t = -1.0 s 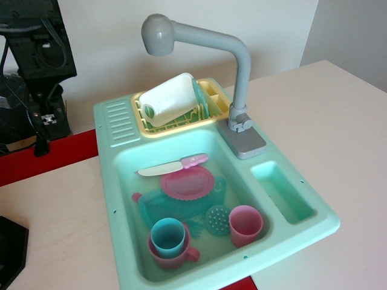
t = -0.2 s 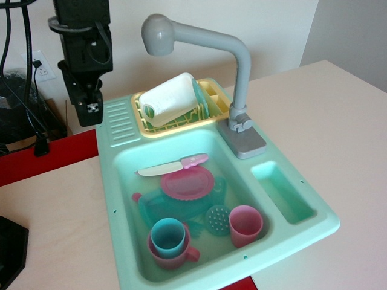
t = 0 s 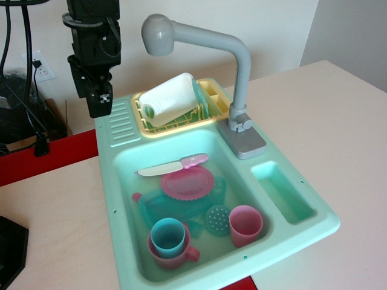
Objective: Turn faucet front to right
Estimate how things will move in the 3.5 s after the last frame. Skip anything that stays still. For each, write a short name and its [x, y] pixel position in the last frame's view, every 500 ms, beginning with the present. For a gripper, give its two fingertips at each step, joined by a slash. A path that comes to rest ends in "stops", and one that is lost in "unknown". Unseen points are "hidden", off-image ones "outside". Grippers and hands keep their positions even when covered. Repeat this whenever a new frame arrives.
gray toy faucet: [210, 57] [210, 57] [213, 59] [221, 72] [218, 62] stops
black robot gripper: [101, 116]/[85, 97] [126, 117]/[110, 97] [143, 121]/[127, 100] [150, 144]/[139, 117] [129, 181]/[123, 146] [105, 137]/[92, 112] [80, 128]/[67, 106] [38, 132]/[27, 111]

